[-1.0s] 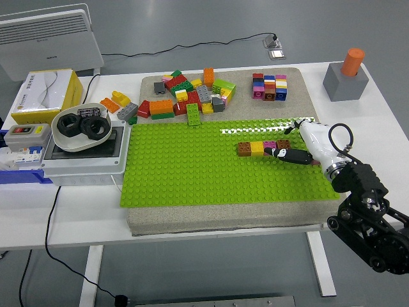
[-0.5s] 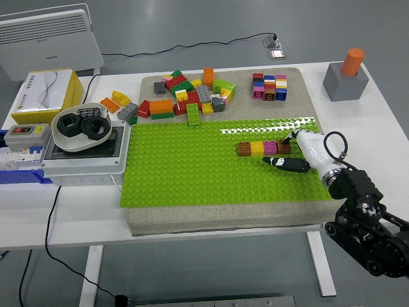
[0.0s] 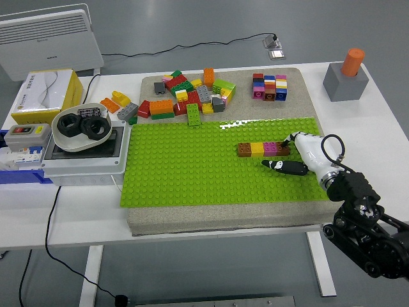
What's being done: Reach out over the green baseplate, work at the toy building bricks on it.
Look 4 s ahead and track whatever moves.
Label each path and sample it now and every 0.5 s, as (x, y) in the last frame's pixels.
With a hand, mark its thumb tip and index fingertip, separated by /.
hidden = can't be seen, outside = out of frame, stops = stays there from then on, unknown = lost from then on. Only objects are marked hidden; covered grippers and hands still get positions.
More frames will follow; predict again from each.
white and black robot hand: (262, 162)/(282, 146) (261, 149)/(280, 134) (265, 133)/(282, 117) (283, 127)/(300, 111) (298, 121)/(315, 105) (303, 123)/(319, 107) (298, 126)/(313, 111) (287, 131)/(300, 115) (287, 139)/(298, 120)

